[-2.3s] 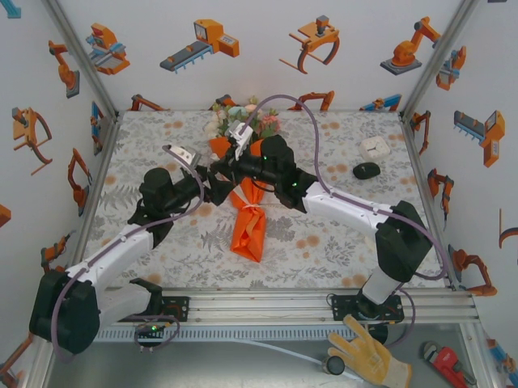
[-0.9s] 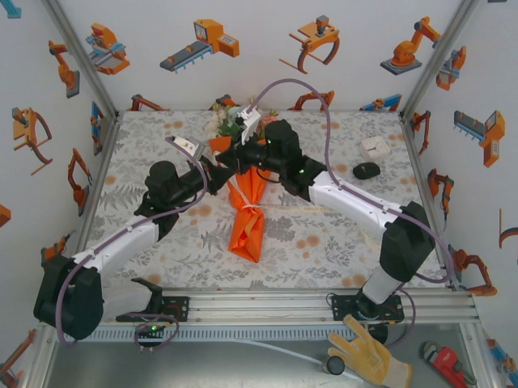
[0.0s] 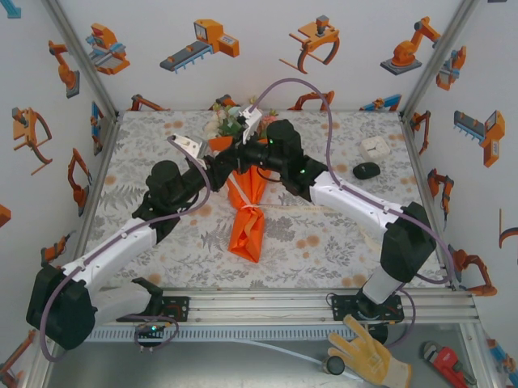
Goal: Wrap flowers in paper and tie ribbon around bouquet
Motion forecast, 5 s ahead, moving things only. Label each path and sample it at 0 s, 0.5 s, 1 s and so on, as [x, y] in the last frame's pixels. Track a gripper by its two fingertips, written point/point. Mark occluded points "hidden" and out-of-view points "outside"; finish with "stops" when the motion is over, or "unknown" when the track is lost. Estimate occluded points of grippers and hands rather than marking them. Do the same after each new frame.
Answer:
cream ribbon: [287, 208] [287, 208] [287, 208] [285, 207] [277, 205] [254, 198] [242, 194] [237, 192] stops
robot's left gripper: [224, 152]/[230, 155] [228, 155]/[228, 155] [231, 158]/[231, 158] [231, 159]/[231, 159] [235, 162]/[235, 162] [237, 165]/[237, 165] [234, 145]/[234, 145] [233, 140]/[233, 140] [226, 139]/[226, 139] stops
robot's right gripper: [217, 143]/[217, 143] [242, 145]/[252, 141] [356, 190]/[365, 199] [355, 198]/[362, 205] [318, 156]/[318, 156] [202, 159]/[214, 162] [248, 173]/[260, 169] [199, 210]/[202, 198] [203, 206]/[204, 194] [201, 200]/[201, 190] [203, 202]/[203, 202]

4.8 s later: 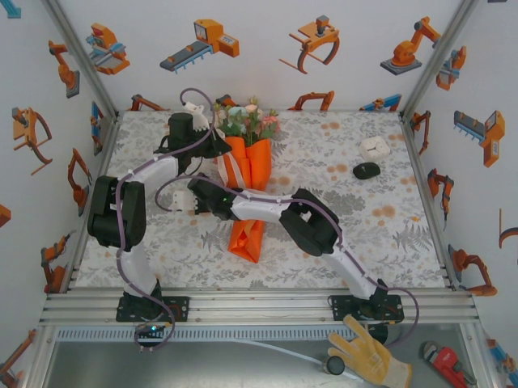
cream ribbon: [235, 188] [235, 191] [232, 197] [232, 199] [232, 200] [229, 201] [228, 202] stops
robot's left gripper: [227, 136]/[227, 136] [228, 145]/[228, 145] [232, 157]/[232, 157] [226, 159]/[226, 159] [222, 161]/[222, 161] [217, 160]/[217, 160] [223, 162]/[223, 162] [224, 162]/[224, 162] [224, 164]/[224, 164] [210, 163]/[210, 163] [210, 165]/[210, 165]
robot's right gripper: [201, 197]/[201, 197] [201, 196]/[201, 196] [200, 195]/[200, 195] [224, 199]/[224, 199] [230, 205]/[230, 205] [195, 238]/[195, 238] [214, 210]/[214, 210] [243, 202]/[243, 202] [213, 222]/[217, 208] [203, 218]/[206, 208] [210, 230]/[208, 222]

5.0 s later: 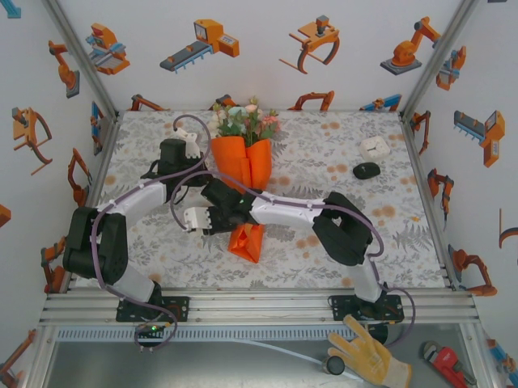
cream ribbon: [228, 205] [228, 205] [227, 205] [227, 205] [227, 205] [228, 205] [233, 205] [238, 204] stops
robot's right gripper: [210, 231]/[208, 222] [207, 233]/[204, 225] [204, 230]/[200, 220] [199, 230]/[195, 220] [199, 228]/[197, 223] [201, 221]/[201, 221] [226, 222]/[226, 222] [244, 201]/[244, 201] [250, 203]/[250, 203] [250, 199]/[250, 197] [256, 203]/[257, 200]

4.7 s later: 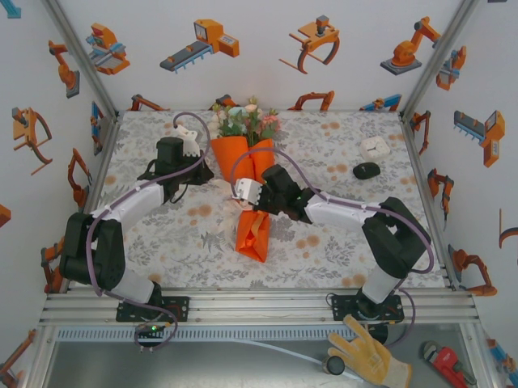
robot's right gripper: [253, 201]/[254, 198] [252, 208]/[257, 193] [249, 202]/[254, 189] [260, 183]/[269, 178] [260, 193]/[267, 190] [260, 196]/[260, 196] [254, 192]/[254, 192] [254, 198]/[257, 193] [257, 198]/[263, 189] [259, 192]/[268, 181] [259, 197]/[269, 185]

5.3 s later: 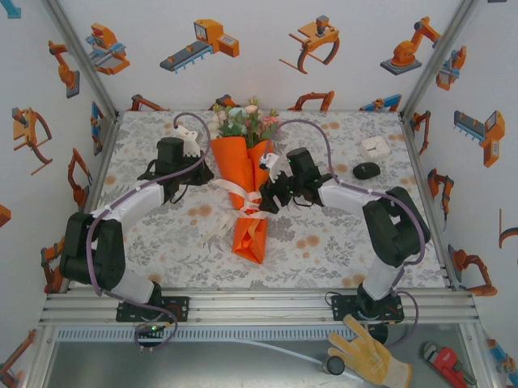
cream ribbon: [242, 206] [242, 205] [240, 205] [239, 205] [237, 206] [236, 206] [236, 207] [236, 207] [235, 207] [230, 209] [228, 212]
robot's right gripper: [256, 198]/[264, 186] [256, 190]/[262, 181] [253, 191]/[255, 189] [252, 182]/[253, 181] [236, 194]/[243, 182] [237, 208]/[247, 192] [251, 173]/[264, 164] [264, 177]/[267, 176] [255, 180]/[257, 180] [249, 183]/[251, 184] [248, 190]/[250, 190]

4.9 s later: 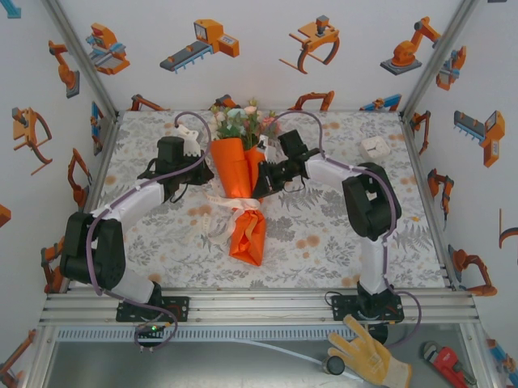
robot's right gripper: [249, 187]/[250, 187] [251, 178]/[256, 178] [215, 211]/[224, 215] [223, 212]/[232, 217] [223, 212]/[233, 218] [225, 216]/[235, 222] [230, 215]/[230, 215] [244, 191]/[244, 191] [254, 198]/[254, 198] [256, 197]/[262, 195] [257, 193]/[266, 189]

